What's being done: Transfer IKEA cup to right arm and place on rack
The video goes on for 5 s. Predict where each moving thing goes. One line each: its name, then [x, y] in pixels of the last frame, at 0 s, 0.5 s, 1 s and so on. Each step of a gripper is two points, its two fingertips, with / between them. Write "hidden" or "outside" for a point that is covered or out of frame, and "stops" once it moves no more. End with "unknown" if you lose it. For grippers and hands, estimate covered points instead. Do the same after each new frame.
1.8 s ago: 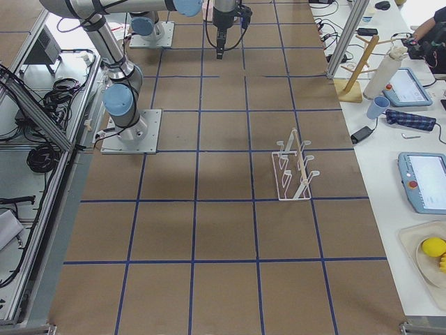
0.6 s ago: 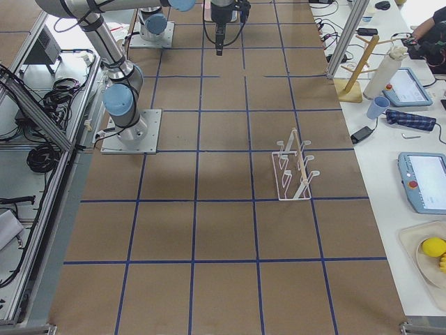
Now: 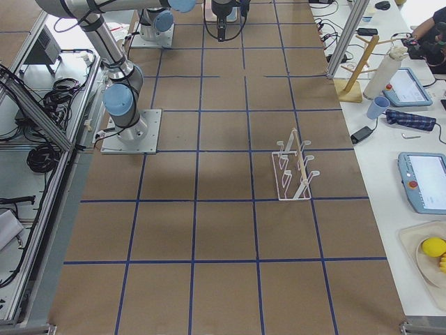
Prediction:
robot's left gripper: outside outside outside/[209, 2] [216, 1]/[208, 6] [216, 2]/[208, 7] [216, 3]/[209, 8] [214, 6]/[210, 8] [212, 7]/[212, 7] outside outside outside
robot's right gripper: [221, 23]/[221, 41] outside/[222, 16] outside/[223, 7] outside/[225, 3] outside outside outside outside outside/[226, 1] stops

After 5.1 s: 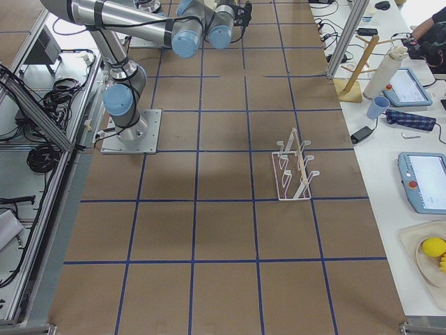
robot's right gripper: outside/[229, 3] outside/[230, 5] outside/[228, 5] outside/[225, 1] outside outside outside outside outside outside outside/[230, 10]

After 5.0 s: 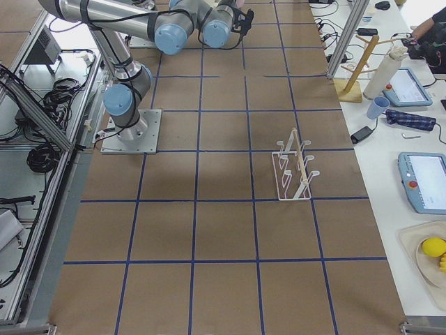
pale pink cup: [236, 4] [230, 37] [225, 68] [243, 89] [260, 109] [270, 122] [274, 131] [279, 139] [278, 143] [277, 146] [276, 149]
robot's left gripper: outside outside [235, 3]/[232, 6] outside outside outside outside outside outside stops
robot's right gripper: outside/[231, 9] [227, 21]/[223, 37] [226, 59]/[224, 73] [242, 81]/[242, 94] [261, 102]/[264, 114] [270, 116]/[273, 127] [274, 124]/[277, 136] [276, 130]/[280, 141] [276, 134]/[279, 146] [275, 137]/[278, 149] [274, 140]/[277, 152]

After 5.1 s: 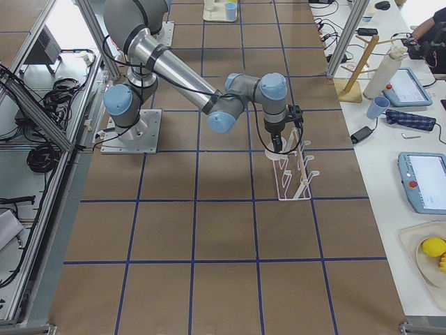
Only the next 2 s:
robot's right gripper: [274, 140]/[277, 153] [272, 135]/[276, 153] [261, 114]/[261, 132] [240, 80]/[238, 97] [232, 57]/[230, 72]

